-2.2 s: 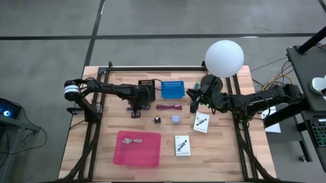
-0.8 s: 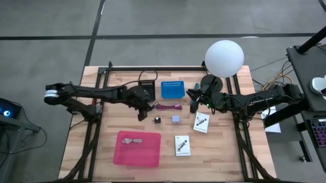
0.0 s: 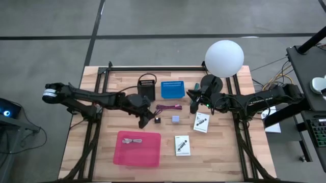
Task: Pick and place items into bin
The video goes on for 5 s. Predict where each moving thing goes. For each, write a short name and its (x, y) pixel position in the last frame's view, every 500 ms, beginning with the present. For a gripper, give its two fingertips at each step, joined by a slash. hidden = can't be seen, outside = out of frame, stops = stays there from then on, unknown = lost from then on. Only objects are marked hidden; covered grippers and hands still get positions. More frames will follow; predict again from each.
dark purple bundled cable: (150, 115) (148, 126) (146, 134) (140, 142) (135, 145) stops
robot's left gripper: (154, 116)/(155, 117) (153, 128)/(153, 128) (150, 137)/(150, 137) (143, 145)/(143, 145) (137, 147)/(137, 147) (136, 147)/(136, 147) (136, 146)/(136, 149) (138, 149)/(137, 155) (147, 142)/(146, 149) (153, 132)/(152, 139) (157, 116)/(157, 123)

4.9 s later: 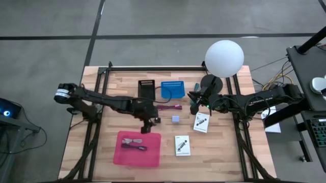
magenta bundled cable: (169, 107) (169, 107) (169, 107) (169, 107) (169, 107) (170, 107) (170, 107) (169, 107) (165, 110) (159, 115) (154, 125)
robot's left gripper: (157, 118)/(156, 125) (159, 100)/(160, 107) (166, 103)/(166, 109) (166, 105)/(166, 110) (165, 106)/(165, 111) (165, 108)/(165, 110) (166, 108)/(166, 108) (165, 107)/(165, 107) (158, 109)/(158, 110) (153, 114)/(153, 115) (147, 124)/(147, 125)

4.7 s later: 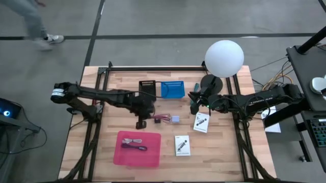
magenta bundled cable: (157, 117) (152, 128) (147, 138) (142, 145) (138, 149) (138, 149) (137, 150) (136, 152) stops
robot's left gripper: (151, 117)/(151, 118) (146, 128)/(146, 129) (141, 139)/(141, 139) (135, 146)/(135, 146) (132, 152)/(132, 152) (131, 151)/(131, 151) (130, 152)/(130, 153) (130, 152)/(130, 154) (132, 151)/(132, 157) (136, 148)/(136, 153) (144, 129)/(144, 134)

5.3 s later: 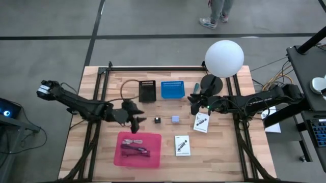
teal bundled cable: (195, 94) (195, 94) (195, 94) (195, 94) (195, 94) (195, 94) (195, 94) (194, 94) (193, 92) (190, 88) (187, 83)
robot's left gripper: (145, 113)/(147, 118) (141, 97)/(143, 102) (134, 91)/(136, 96) (132, 86)/(135, 90) (132, 83)/(135, 88) (133, 84)/(136, 88) stops
robot's right gripper: (187, 97)/(189, 95) (187, 96)/(190, 94) (188, 90)/(192, 90) (192, 89)/(197, 90) (192, 94)/(198, 95) (191, 97)/(197, 99) (191, 98)/(196, 100) (189, 99)/(194, 100) (191, 100)/(191, 100) (190, 100)/(190, 100) (189, 95)/(189, 95)

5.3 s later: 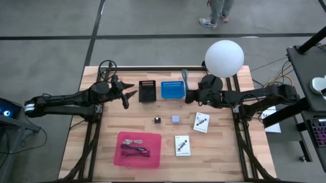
teal bundled cable: (186, 81) (178, 76) (169, 80) (162, 85) (159, 88) (159, 89) (158, 91) (157, 99) (147, 118) (139, 136) (137, 148)
robot's left gripper: (135, 85)/(137, 90) (138, 84)/(140, 90) (147, 88)/(147, 93) (152, 83)/(151, 87) (157, 84)/(156, 88) (162, 82)/(161, 85) (161, 83)/(161, 83) (161, 92)/(161, 92) (154, 113)/(153, 113) (148, 135)/(148, 135) (147, 148)/(147, 148)
robot's right gripper: (186, 90)/(186, 90) (179, 87)/(179, 87) (169, 91)/(169, 91) (164, 95)/(164, 95) (163, 98)/(163, 98) (163, 99)/(163, 99) (163, 99)/(164, 98) (169, 119)/(170, 116) (175, 125)/(176, 122) (179, 126)/(179, 123) (179, 126)/(179, 124)

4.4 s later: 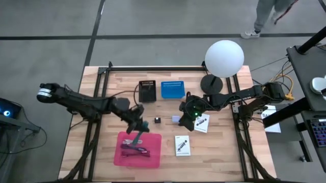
teal bundled cable: (140, 134) (137, 147) (139, 149) (135, 150) (131, 151) stops
robot's left gripper: (149, 131)/(149, 131) (147, 147)/(147, 147) (147, 148)/(147, 150) (141, 153)/(143, 154) (144, 149)/(147, 151) (161, 129)/(160, 134) (156, 103)/(157, 111) (142, 97)/(142, 98) (137, 98)/(137, 98) stops
robot's right gripper: (178, 126)/(179, 123) (179, 126)/(179, 124) (179, 126)/(179, 124) (180, 126)/(180, 124) (180, 126)/(180, 124) (180, 126)/(180, 124) (177, 118)/(178, 117) (168, 110)/(169, 107) (172, 116)/(173, 109) (174, 123)/(173, 117) (176, 124)/(175, 117)

